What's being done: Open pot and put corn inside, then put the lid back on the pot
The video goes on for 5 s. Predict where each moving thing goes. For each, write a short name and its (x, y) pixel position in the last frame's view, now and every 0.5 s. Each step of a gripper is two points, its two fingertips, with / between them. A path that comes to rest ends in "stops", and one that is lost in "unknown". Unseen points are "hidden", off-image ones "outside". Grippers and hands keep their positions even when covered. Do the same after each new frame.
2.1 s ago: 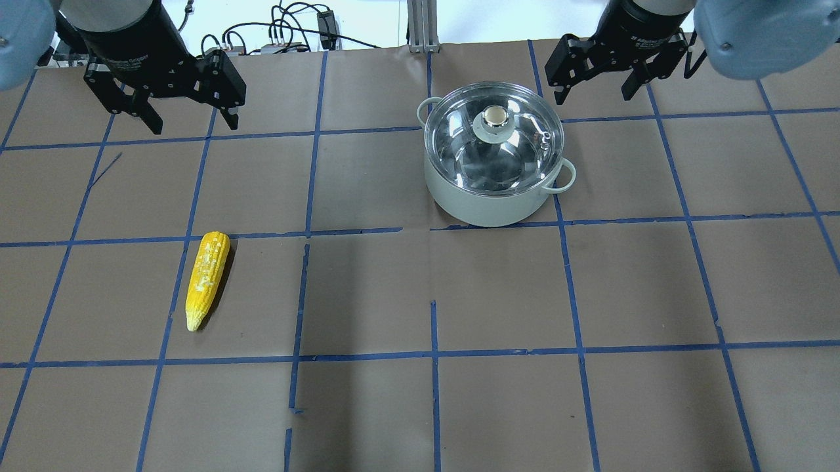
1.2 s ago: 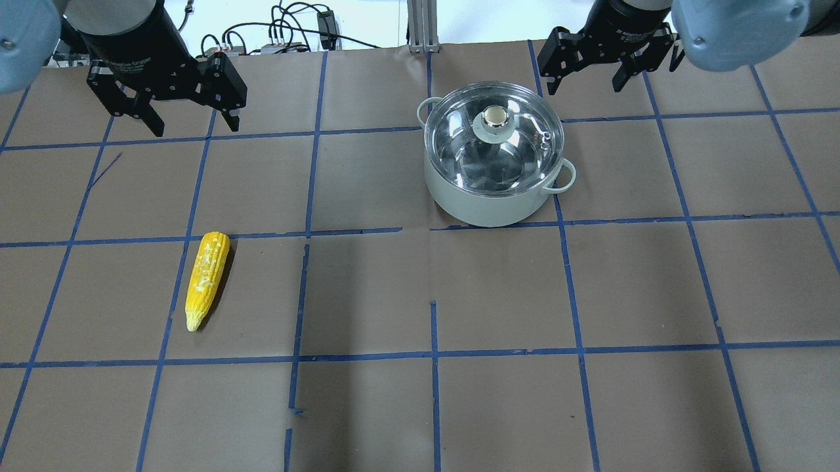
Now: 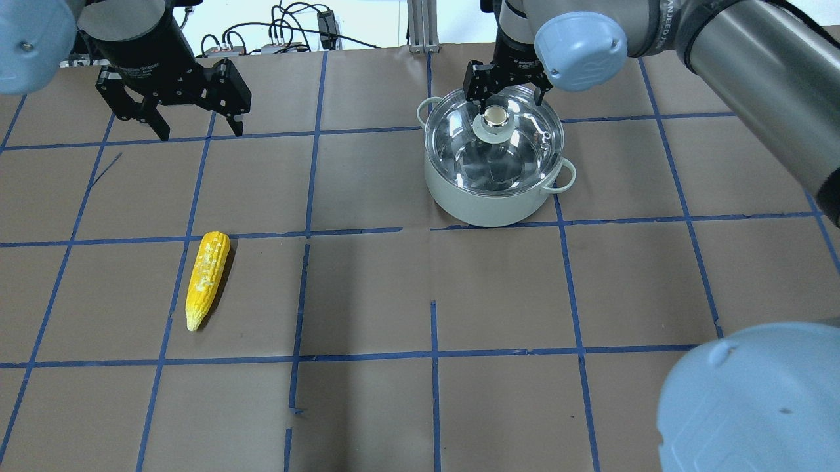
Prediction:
glass pot lid: (493, 138) (493, 138) (493, 138) (493, 136) (510, 119) (570, 96) (630, 118) (644, 139) (643, 125) (644, 112) (647, 114)
yellow corn cob: (206, 279) (206, 279) (206, 279) (206, 279) (206, 279) (206, 279) (206, 279) (206, 279) (207, 278) (235, 256) (291, 213)
robot's left gripper: (169, 135)/(237, 131) (169, 136)/(237, 132) (169, 135)/(237, 131) (169, 135)/(237, 131) (170, 136)/(237, 132) (178, 158)/(240, 157) (181, 201)/(232, 204) (185, 238)/(228, 244) (196, 260)/(230, 265) (217, 246)/(236, 247) (281, 195)/(295, 194)
robot's right gripper: (482, 111)/(534, 103) (474, 115)/(524, 107) (472, 119)/(518, 112) (478, 122)/(505, 118) (484, 94)/(514, 89) (553, 67)/(587, 61) (628, 93)/(665, 89) (626, 120)/(662, 115) (628, 99)/(665, 94) (627, 83)/(664, 79) (630, 88)/(667, 83)

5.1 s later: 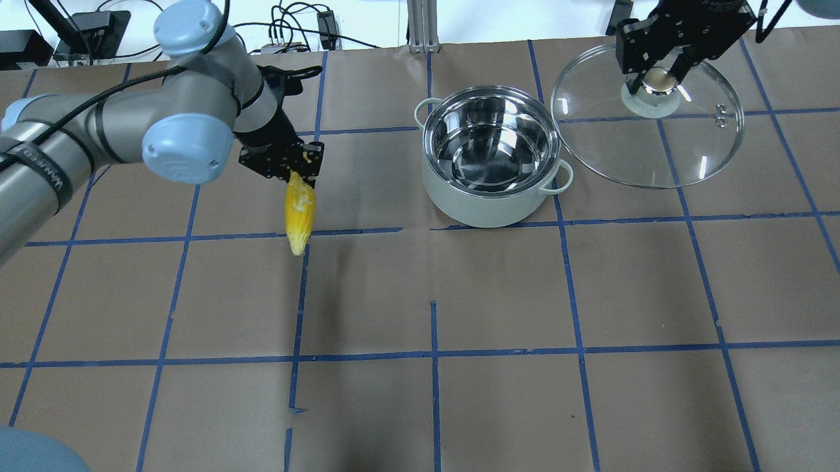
glass pot lid: (647, 114) (651, 119) (659, 119) (661, 117) (658, 118) (648, 117) (594, 106) (526, 105) (505, 114) (502, 121) (502, 127)
yellow corn cob: (299, 207) (395, 153) (459, 131) (470, 134) (482, 150) (474, 151) stops
robot's left gripper: (294, 185)/(309, 185) (392, 129)/(408, 127) (448, 112)/(464, 110) (456, 113)/(477, 111) (419, 105)/(468, 101) (330, 102)/(382, 100) (224, 141)/(283, 142) (186, 153)/(253, 152) (181, 143)/(248, 142) (171, 143)/(237, 143) (172, 144)/(238, 145)
robot's right gripper: (631, 89)/(667, 84) (635, 95)/(671, 90) (641, 95)/(679, 89) (644, 93)/(682, 87) (641, 94)/(679, 88) (633, 93)/(670, 87) (590, 86)/(625, 82) (505, 83)/(536, 77) (489, 95)/(517, 89) (485, 102)/(513, 97) (487, 111)/(515, 106)

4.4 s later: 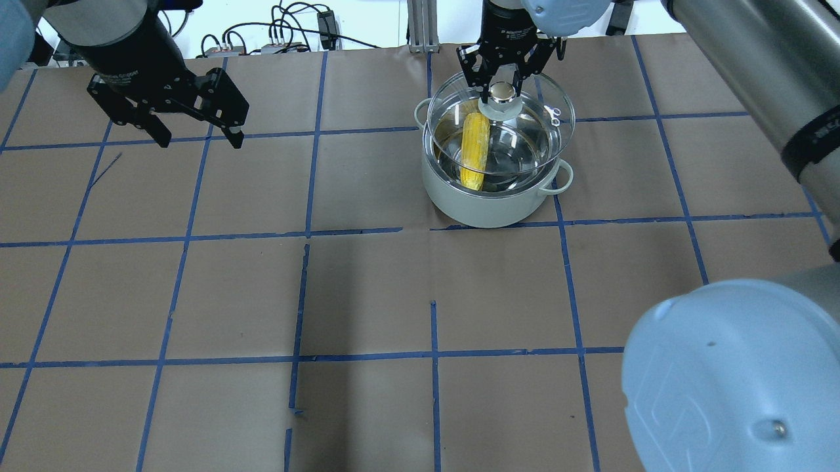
glass pot lid: (501, 119) (502, 125) (503, 131) (500, 133) (497, 134) (495, 134) stops
robot's right gripper: (485, 100)/(513, 95) (486, 110)/(514, 105) (487, 114)/(515, 109) (485, 115)/(513, 110) (482, 115)/(509, 110) (480, 114)/(507, 109) (478, 114)/(506, 110) (478, 114)/(505, 110) (476, 109)/(505, 105) (469, 107)/(512, 101) (498, 93)/(544, 86)

